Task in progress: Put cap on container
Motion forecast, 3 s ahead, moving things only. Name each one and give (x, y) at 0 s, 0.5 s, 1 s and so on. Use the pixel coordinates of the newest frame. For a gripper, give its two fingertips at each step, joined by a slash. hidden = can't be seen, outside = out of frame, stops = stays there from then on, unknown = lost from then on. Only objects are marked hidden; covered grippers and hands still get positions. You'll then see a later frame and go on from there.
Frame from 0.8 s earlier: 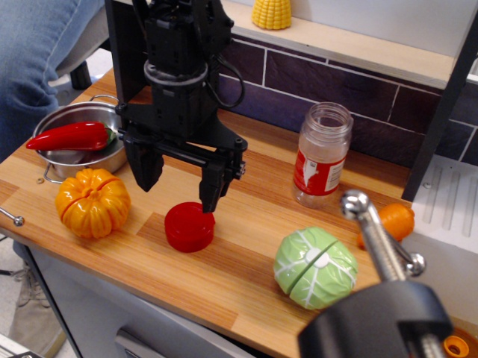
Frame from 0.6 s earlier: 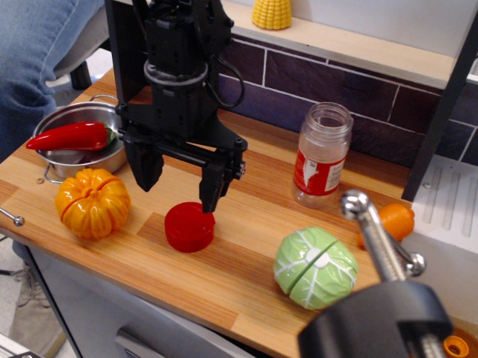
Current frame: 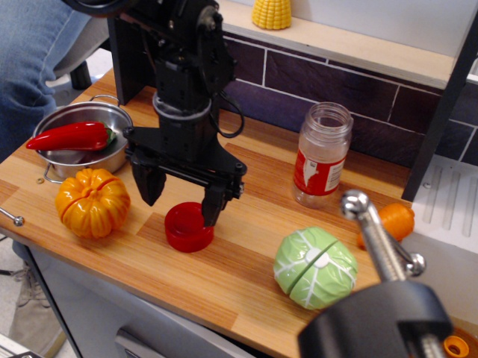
red cap: (190, 227) (190, 227) (196, 226) (230, 183) (294, 110) (333, 98) (342, 102)
black robot gripper: (150, 204)/(208, 225) (157, 224)/(214, 244) (166, 231)/(222, 250) (197, 194)/(258, 205) (259, 128)/(331, 128) (302, 118)/(367, 112) (314, 121)/(376, 113)

